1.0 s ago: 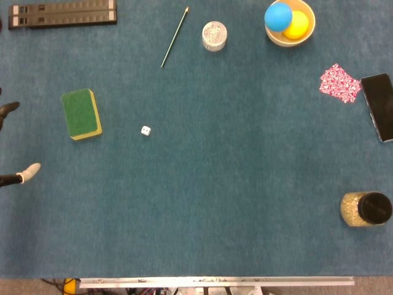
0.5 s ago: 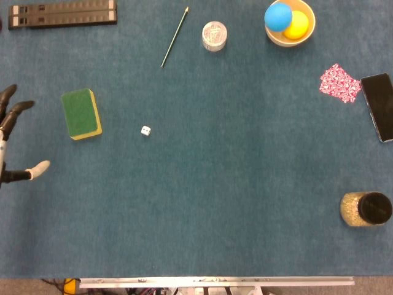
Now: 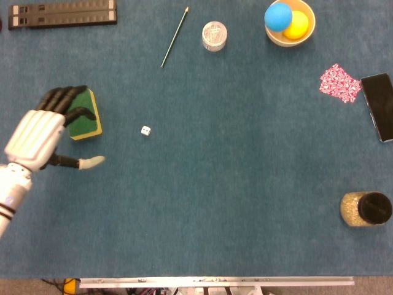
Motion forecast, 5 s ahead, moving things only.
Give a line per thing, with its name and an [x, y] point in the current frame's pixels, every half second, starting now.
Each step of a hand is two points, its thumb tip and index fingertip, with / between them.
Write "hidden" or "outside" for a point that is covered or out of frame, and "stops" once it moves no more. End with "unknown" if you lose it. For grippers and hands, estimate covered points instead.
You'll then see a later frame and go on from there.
small white die: [146, 131] [146, 131] [146, 131] [146, 131] [144, 132] [140, 133] [134, 135] [133, 137] [133, 137] [136, 141] [139, 145]
robot hand: [104, 159]/[95, 119] [138, 144]/[130, 123] [158, 139]/[149, 121] [161, 141]/[151, 125] [161, 145]/[150, 130] [157, 147]/[146, 132] [148, 149]/[136, 133] [145, 149]/[135, 132] [141, 144]/[129, 130] [144, 151]/[134, 137] [147, 162]/[137, 145]

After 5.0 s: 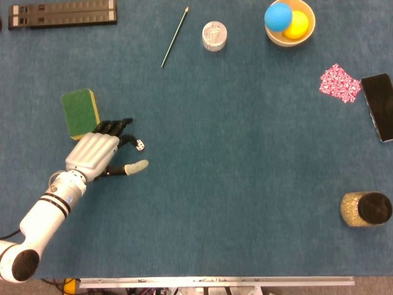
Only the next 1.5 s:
robot hand: [147, 162]/[137, 145] [148, 165]/[137, 147] [140, 155]/[128, 131] [130, 144]/[116, 112]

